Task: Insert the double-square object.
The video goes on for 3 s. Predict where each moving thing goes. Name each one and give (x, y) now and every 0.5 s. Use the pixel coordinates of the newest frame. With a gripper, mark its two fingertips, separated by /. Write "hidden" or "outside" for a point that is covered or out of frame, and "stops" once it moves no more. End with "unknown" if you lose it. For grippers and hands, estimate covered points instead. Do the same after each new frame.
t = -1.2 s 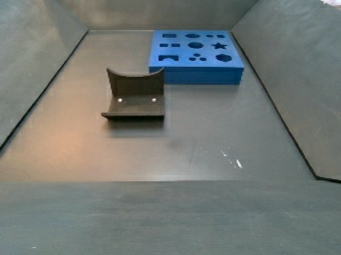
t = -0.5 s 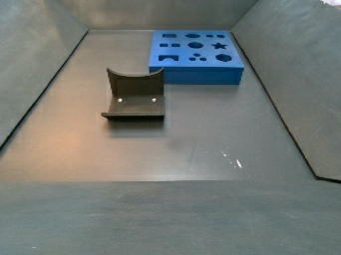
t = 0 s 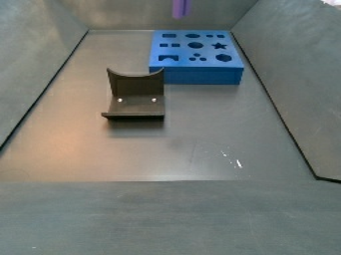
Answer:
purple double-square peg: (182, 2) (178, 8) (175, 14) (174, 19) (172, 25) (170, 26) (173, 28)
robot gripper: outside outside (181, 11)/(181, 7) (178, 19)/(178, 15) (176, 24)/(175, 21) (174, 26)/(174, 22) (177, 29)/(177, 25)

